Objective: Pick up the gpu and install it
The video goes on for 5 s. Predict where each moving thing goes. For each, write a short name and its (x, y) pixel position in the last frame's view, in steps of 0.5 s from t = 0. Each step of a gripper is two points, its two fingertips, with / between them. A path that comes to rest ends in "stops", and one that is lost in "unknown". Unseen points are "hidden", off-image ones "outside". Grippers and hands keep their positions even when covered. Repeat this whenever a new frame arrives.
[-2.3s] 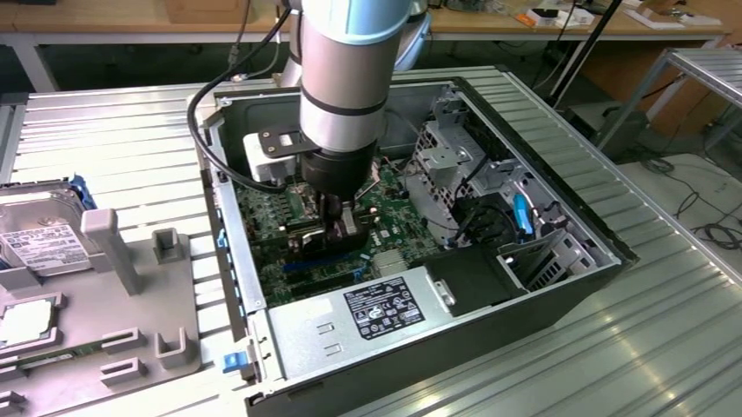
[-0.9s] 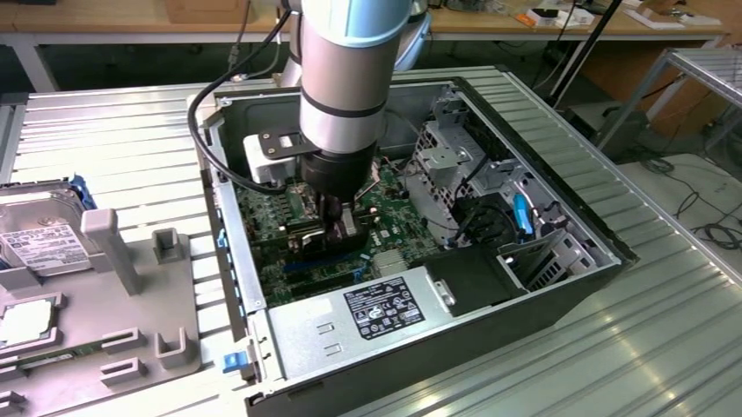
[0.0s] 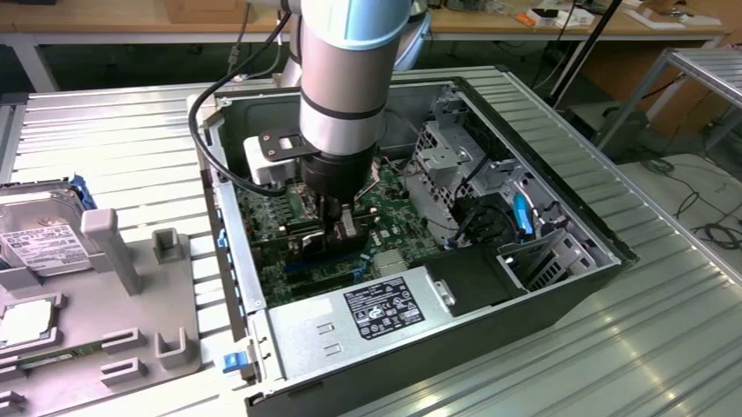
gripper: (323, 235)/(327, 245) (323, 236)/(327, 246) (323, 236)/(326, 246) (323, 236)/(326, 246) (322, 234)/(327, 248) (320, 230)/(329, 252) (320, 230)/(329, 252) (321, 220)/(330, 242) (324, 222)/(329, 233) stops

